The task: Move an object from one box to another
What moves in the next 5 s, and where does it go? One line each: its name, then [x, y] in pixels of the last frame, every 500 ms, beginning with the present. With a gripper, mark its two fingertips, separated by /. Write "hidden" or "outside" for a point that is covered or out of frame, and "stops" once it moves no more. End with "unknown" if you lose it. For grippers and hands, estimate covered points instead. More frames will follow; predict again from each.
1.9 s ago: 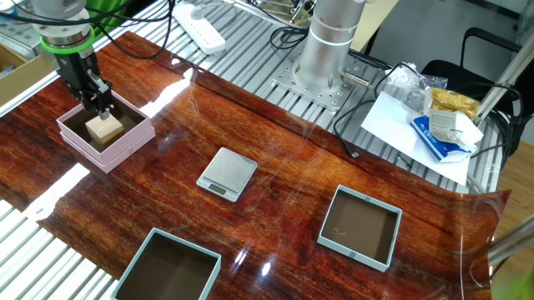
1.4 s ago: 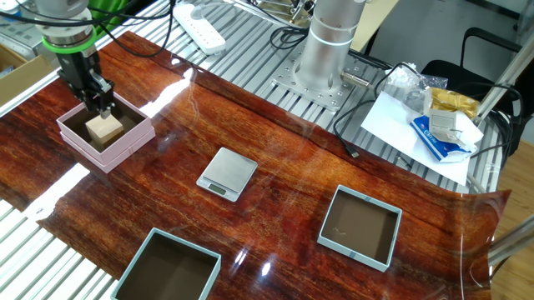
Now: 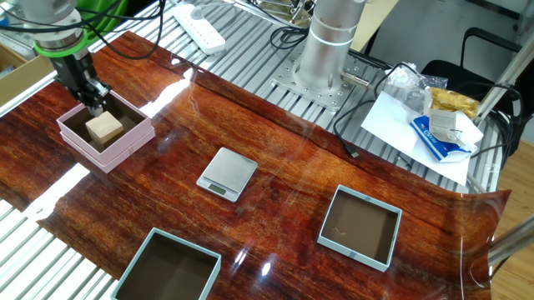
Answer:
gripper: [98, 113]/[98, 113] [99, 113]/[99, 113] [99, 112]/[99, 112] [97, 114]/[97, 114] [100, 119]/[94, 115] [99, 123]/[93, 119] [101, 132]/[89, 123] [103, 136]/[88, 124] [105, 140]/[84, 121] [105, 143]/[84, 123] [107, 145]/[83, 122]

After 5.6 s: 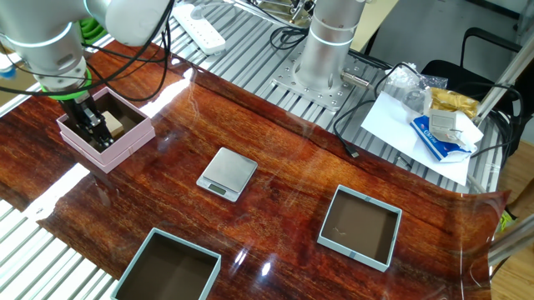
wooden block: [105, 132] [106, 131] [107, 131] [106, 130] [106, 128] [106, 123] [105, 116] [106, 108] [106, 102] [107, 96] [111, 96]
gripper: [106, 146]/[84, 127] [105, 145]/[85, 129] [103, 143]/[88, 131] [103, 142]/[87, 129] [102, 139]/[86, 126] [101, 134]/[84, 121] [101, 125]/[85, 113] [100, 119]/[83, 106] [101, 113]/[84, 101] [101, 107]/[83, 94] [109, 106]/[91, 93]

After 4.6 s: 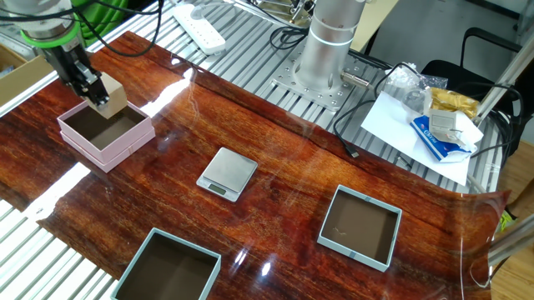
wooden block: [107, 95] [112, 96] [120, 102] [128, 114] [134, 130] [140, 147] [142, 152] stops
gripper: [101, 107]/[83, 94] [109, 106]/[91, 93] [112, 114]/[95, 100] [121, 128]/[104, 113] [128, 147]/[112, 130] [132, 162]/[117, 145] [134, 167]/[119, 149] [134, 167]/[119, 149] [135, 167]/[118, 150] stops

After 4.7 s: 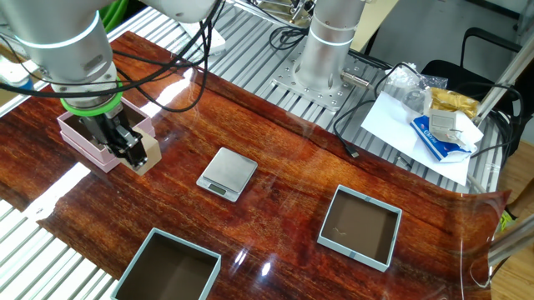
wooden block: [139, 152] [137, 151] [136, 151] [136, 151] [137, 155] [137, 173] [144, 190] [150, 205] [153, 214] stops
gripper: [136, 166]/[116, 152] [137, 164]/[115, 152] [138, 164]/[114, 153] [138, 164]/[114, 153] [138, 167]/[114, 156] [137, 184]/[114, 171] [143, 206]/[121, 191] [148, 224]/[126, 208] [149, 236]/[127, 218] stops

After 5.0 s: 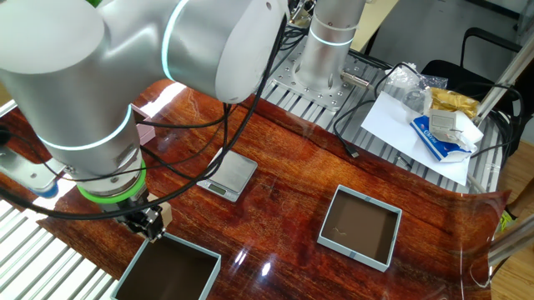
wooden block: [149, 216] [146, 217] [145, 217] [145, 217] [147, 217] [151, 222] [158, 229] [165, 238] [169, 251] [171, 261] [170, 268]
gripper: [150, 234]/[125, 220] [151, 233]/[124, 222] [151, 232]/[124, 222] [151, 232]/[124, 222] [151, 234]/[124, 222] [153, 238]/[128, 224] [160, 249]/[136, 234] [162, 259]/[138, 243] [164, 274]/[140, 257] [168, 283]/[144, 266] [169, 294]/[144, 278]

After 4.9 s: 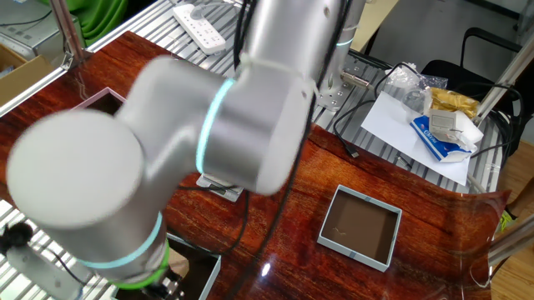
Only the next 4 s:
gripper: [169, 293]/[144, 276] [170, 298]/[146, 282] [175, 298]/[151, 281] [175, 297]/[152, 280] [177, 296]/[154, 279] [178, 293]/[156, 276] [178, 296]/[154, 277] [181, 293]/[150, 267] [180, 286]/[150, 258]

